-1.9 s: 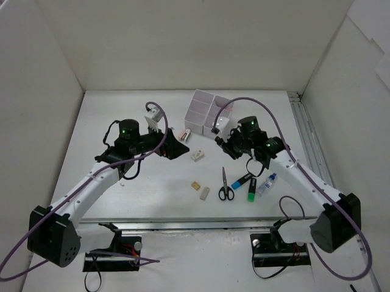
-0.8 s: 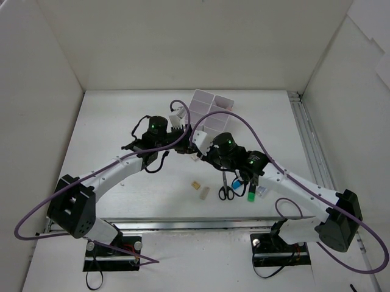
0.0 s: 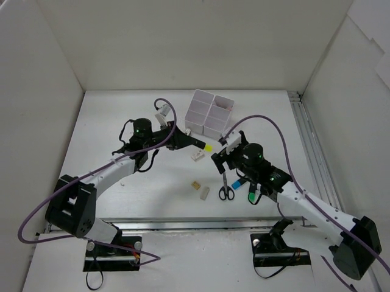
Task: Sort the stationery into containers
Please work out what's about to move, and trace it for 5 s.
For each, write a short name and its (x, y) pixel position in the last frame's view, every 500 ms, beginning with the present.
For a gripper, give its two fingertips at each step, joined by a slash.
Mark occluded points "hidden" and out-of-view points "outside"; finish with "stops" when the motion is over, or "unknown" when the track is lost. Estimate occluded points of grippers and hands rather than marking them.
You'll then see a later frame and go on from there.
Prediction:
yellow highlighter: (200, 144) (207, 141) (205, 144) (205, 143) (206, 140) (211, 129) hidden hidden hidden hidden hidden
robot's left gripper: (195, 142)/(195, 142) (199, 138)/(199, 138) (200, 143)/(200, 142) (201, 142)/(201, 142) (201, 140)/(201, 140) (194, 134)/(195, 137) (144, 132)/(162, 132) (139, 146)/(158, 143) (140, 149)/(158, 147) stops
robot's right gripper: (213, 158)/(228, 145) (206, 156)/(218, 143) (202, 145)/(208, 137) (203, 147)/(208, 141) (204, 149)/(206, 147) (215, 133)/(217, 132) (228, 105)/(230, 103) (217, 98)/(218, 96) (213, 101)/(214, 98) (209, 101)/(212, 93) (202, 104)/(212, 88)

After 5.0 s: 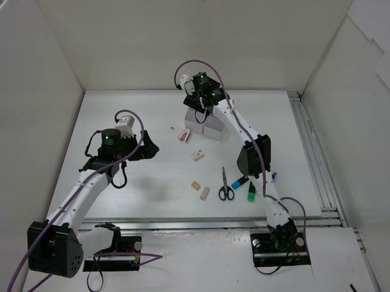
green highlighter: (252, 190) (252, 190) (252, 190) hidden (252, 190) (251, 188) (249, 183) hidden hidden hidden (211, 93)
robot's left gripper: (140, 150)/(158, 149) (148, 153)/(165, 156) (157, 158)/(174, 162) (157, 157)/(174, 161) (156, 155)/(173, 160) (152, 153)/(170, 156) (144, 148)/(163, 152) (143, 148)/(162, 151) (137, 148)/(156, 150) (135, 149)/(154, 150) (136, 152)/(155, 153)
robot's right gripper: (202, 104)/(211, 88) (225, 132)/(247, 129) (231, 180)/(251, 185) (235, 191)/(254, 199) (241, 191)/(258, 199) (245, 193)/(253, 196) (247, 194)/(251, 195) (243, 146)/(247, 144) (231, 94)/(231, 90) (217, 90)/(216, 86) (214, 93)/(213, 90)

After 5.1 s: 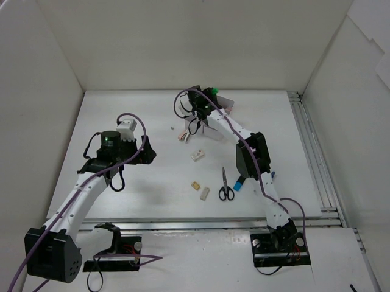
blue highlighter: (241, 180) (241, 180) (241, 180) (241, 180) (241, 180) (238, 179) (235, 176) hidden (215, 89) (212, 95) (210, 96)
robot's left gripper: (136, 153)/(155, 154) (137, 153)/(156, 154) (137, 152)/(156, 154) (143, 157)/(160, 159) (144, 158)/(161, 159) (144, 160)/(161, 161) (142, 158)/(159, 160) (140, 158)/(158, 159) (136, 159)/(154, 159) stops
robot's right gripper: (215, 93)/(213, 90) (215, 96)/(210, 88) (208, 94)/(214, 75) (237, 152)/(258, 158) (229, 180)/(247, 189) (235, 183)/(241, 187) (235, 178)/(239, 180) (228, 111)/(231, 108) (217, 89)/(216, 85) (215, 96)/(213, 93) (213, 97)/(211, 93)

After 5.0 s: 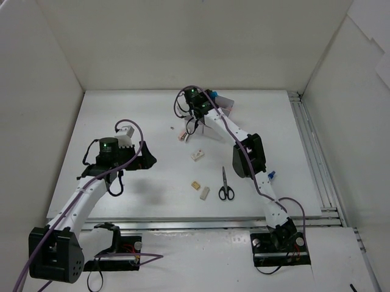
blue highlighter: (210, 96) (207, 99) (201, 100) stops
clear bottle with blue cap: (264, 184) (264, 184) (264, 184) (264, 184) (264, 184) (265, 183) (263, 172) (239, 121) hidden hidden hidden
robot's left gripper: (138, 161)/(155, 160) (139, 160)/(156, 160) (139, 158)/(156, 159) (155, 161)/(171, 165) (158, 161)/(175, 166) (157, 161)/(174, 165) (157, 160)/(174, 164) (153, 157)/(171, 161) (148, 157)/(166, 159) stops
robot's right gripper: (213, 97)/(211, 93) (208, 99)/(203, 85) (212, 79)/(229, 63) (251, 151)/(274, 155) (265, 174)/(283, 184) (266, 180)/(273, 184) (267, 167)/(272, 170) (234, 114)/(240, 113) (216, 96)/(221, 94) (218, 101)/(223, 101) (219, 106)/(225, 105)

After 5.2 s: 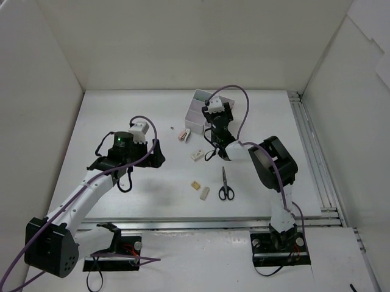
black-handled scissors: (225, 186) (225, 186) (225, 186) (225, 186) (223, 175) (219, 141) (215, 108) (207, 105) (202, 107) (196, 108) (194, 107)
robot's left gripper: (146, 157)/(164, 159) (147, 156)/(165, 158) (148, 165)/(165, 167) (149, 167)/(166, 169) (149, 168)/(167, 170) (148, 168)/(166, 170) (144, 167)/(162, 169) (143, 167)/(162, 169) (143, 168)/(162, 170) (145, 167)/(163, 169) (161, 137)/(177, 143)
robot's right gripper: (216, 108)/(226, 106) (207, 111)/(229, 107) (217, 183)/(237, 179) (227, 196)/(235, 195) (227, 193)/(234, 192) (220, 144)/(227, 139) (217, 104)/(217, 96) (219, 102)/(216, 96) (215, 108)/(206, 94) (202, 101)/(196, 84) (242, 108)/(269, 105)

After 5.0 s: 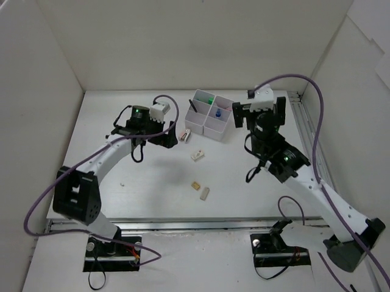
small pink stapler: (185, 135) (185, 135) hidden (184, 135) hidden hidden hidden hidden (198, 122) stops
robot's left gripper: (161, 137)/(178, 143) (175, 136)/(189, 144) (180, 138)/(189, 142) (183, 140)/(186, 142) (188, 121)/(190, 124) (187, 118)/(190, 124) (192, 107)/(198, 124) (181, 113)/(193, 129) (171, 159)/(190, 164) (191, 148)/(205, 159) (196, 155)/(199, 158)
robot's right gripper: (242, 109)/(269, 106) (257, 140)/(282, 143) (262, 146)/(287, 150) (266, 150)/(291, 154) (267, 150)/(292, 154) (269, 151)/(294, 155) (267, 151)/(292, 155) (257, 154)/(282, 155) (251, 159)/(274, 162) (249, 163)/(271, 166) (249, 164)/(272, 166)

